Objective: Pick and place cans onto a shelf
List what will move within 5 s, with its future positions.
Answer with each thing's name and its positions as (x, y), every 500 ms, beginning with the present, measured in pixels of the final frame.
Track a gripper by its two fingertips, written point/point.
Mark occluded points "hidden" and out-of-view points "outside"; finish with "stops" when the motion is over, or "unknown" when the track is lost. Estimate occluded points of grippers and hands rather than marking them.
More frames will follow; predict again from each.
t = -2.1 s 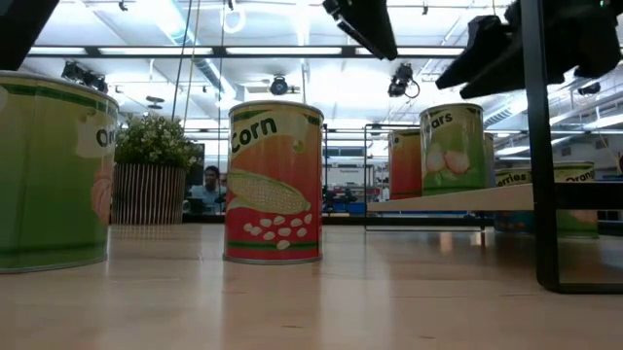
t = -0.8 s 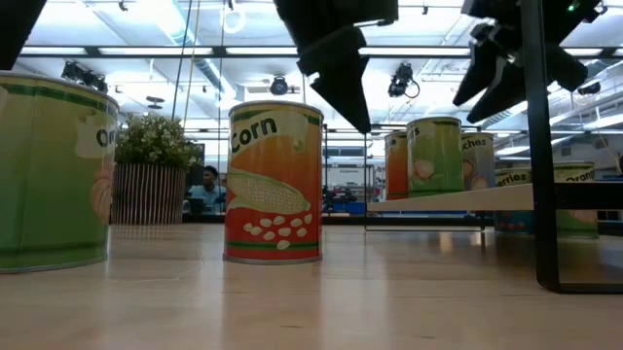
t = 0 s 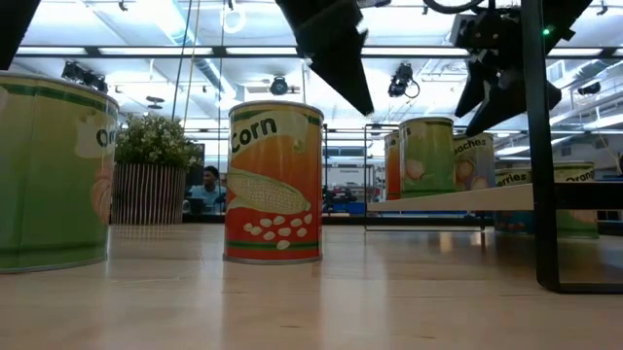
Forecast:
peaches can: (470, 165) (468, 165) (462, 166) (450, 166) stops
robot's left gripper: (363, 105)/(371, 114) (357, 84)/(367, 85) (356, 83)/(364, 84) (352, 85)/(359, 87) (345, 58)/(352, 51) (287, 97)/(289, 93) (226, 168)/(239, 167) (241, 192)/(251, 191) (263, 189)/(268, 192) (272, 183)/(278, 185) (290, 151)/(294, 148)
robot's right gripper: (473, 135)/(463, 115) (503, 151)/(493, 131) (499, 151)/(493, 130) (483, 152)/(473, 134) (495, 134)/(481, 120) (450, 65)/(437, 62) (431, 30)/(421, 30) (426, 28)/(416, 28) (425, 28)/(416, 29) (427, 31)/(417, 31) (433, 77)/(421, 73)

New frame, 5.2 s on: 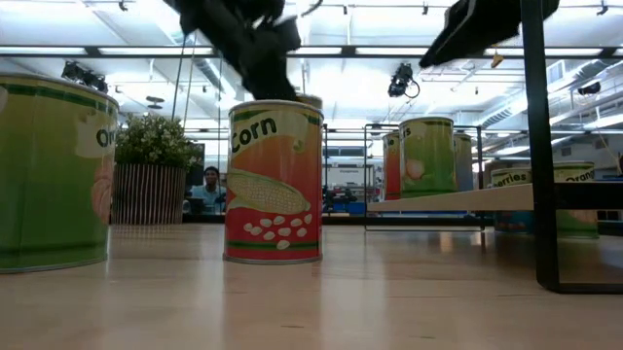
red pineapple can: (299, 133) (341, 61) (352, 43) (352, 42) (368, 41) (408, 38) (448, 36) (480, 63) (493, 116) (497, 137) (499, 148)
robot's left gripper: (303, 120)/(305, 113) (344, 42)/(344, 25) (350, 26)/(352, 9) (351, 25)/(353, 9) (350, 30)/(354, 8) (323, 4)/outside (310, 39)/(310, 19) (307, 57)/(307, 38) (304, 56)/(305, 36) stops
robot's right gripper: (437, 65)/(425, 66) (406, 13)/(398, 30) (374, 22)/(368, 45) (355, 29)/(352, 51) (356, 30)/(352, 51) (386, 27)/(378, 47) (454, 14)/(437, 41) (495, 36)/(478, 63) (502, 103)/(491, 121) (504, 143)/(495, 155) (506, 140)/(496, 152)

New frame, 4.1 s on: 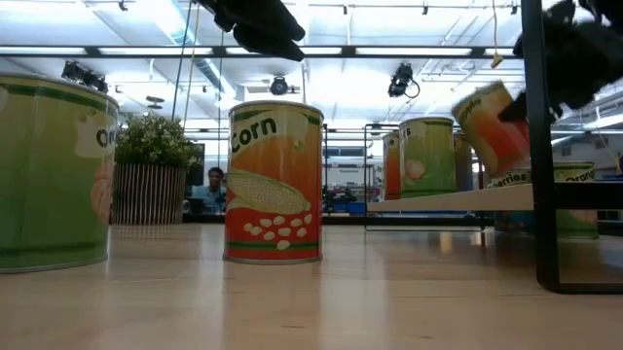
red pineapple can: (494, 127) (497, 139) (500, 151) (501, 157) (500, 157) (499, 157) (498, 157) (494, 158) (488, 159) stops
robot's left gripper: (304, 57)/(304, 37) (302, 59)/(302, 40) (304, 58)/(304, 34) (304, 58)/(304, 35) (304, 58)/(304, 34) (326, 88)/(337, 73) (337, 104)/(349, 90) (337, 104)/(348, 90) (315, 69)/(312, 26) (234, 89)/(207, 35) (237, 97)/(214, 52)
robot's right gripper: (505, 118)/(495, 134) (505, 144)/(496, 155) (506, 142)/(496, 154) (502, 134)/(493, 146) (496, 108)/(486, 121) (478, 92)/(469, 105) (504, 114)/(483, 112) (508, 143)/(487, 116) (474, 93)/(458, 82) (428, 6)/(400, 28) (445, 52)/(436, 58)

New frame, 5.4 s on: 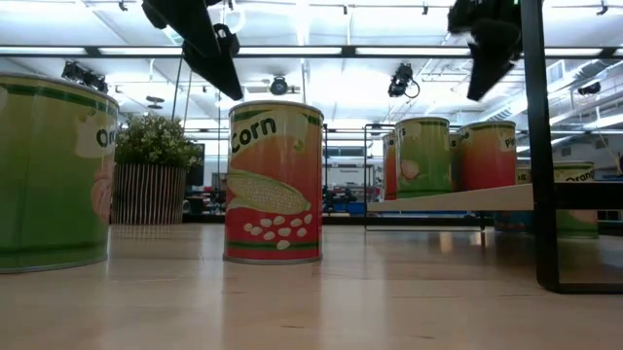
green oranges can: (569, 200) (569, 200) (569, 200) (570, 200) (571, 194) (569, 179) (568, 164) (530, 107) (454, 56) (441, 67) (459, 104)
robot's right gripper: (474, 97)/(481, 98) (497, 129)/(507, 130) (531, 154)/(546, 157) (541, 166)/(559, 168) (543, 160)/(561, 165) (561, 179)/(578, 181) (563, 170)/(578, 172) (528, 82)/(541, 90) (453, 14)/(452, 40) (448, 1)/(420, 29) (500, 87)/(441, 99)

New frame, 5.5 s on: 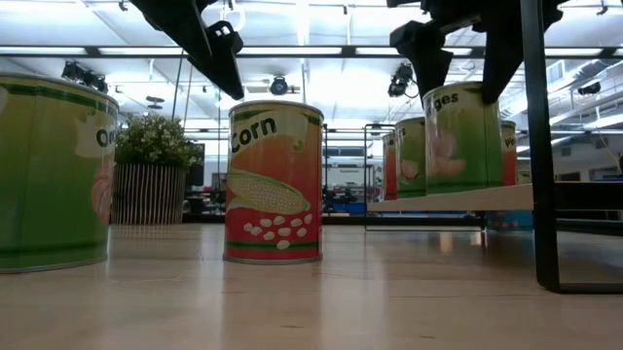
green oranges can: (462, 139) (451, 145) stops
blue cherries can: (511, 200) (511, 200) (511, 200) (511, 200) (511, 200) (511, 200) (511, 200) (511, 200) (512, 200) (521, 200) (533, 200)
robot's left gripper: (241, 99)/(209, 63) (241, 99)/(209, 63) (239, 99)/(207, 63) (240, 99)/(208, 63) (235, 97)/(199, 59) stops
robot's right gripper: (496, 103)/(435, 111) (485, 97)/(439, 96) (492, 63)/(469, 65) (497, 94)/(488, 99) (481, 106)/(486, 110) (511, 148)/(518, 151) (505, 159)/(518, 160) (510, 174)/(520, 172) (512, 179)/(520, 177) (529, 172)/(536, 173) (557, 165)/(561, 168)

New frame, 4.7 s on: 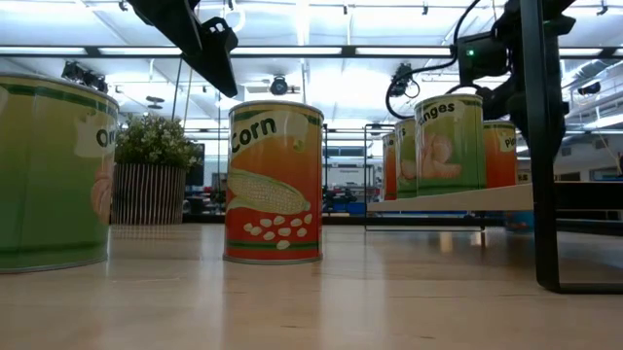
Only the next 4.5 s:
blue cherries can: (529, 200) (537, 200) (537, 200) (537, 200) (537, 200) (537, 200) (537, 200) (531, 194) (561, 160) (589, 137)
robot's right gripper: (548, 170)/(554, 172) (532, 151)/(536, 152) (526, 164)/(534, 163) (526, 174)/(534, 172) (523, 166)/(532, 165) (528, 171)/(548, 172) (535, 186)/(556, 184) (537, 182)/(552, 181) (552, 141)/(566, 143) (621, 117)/(621, 129)

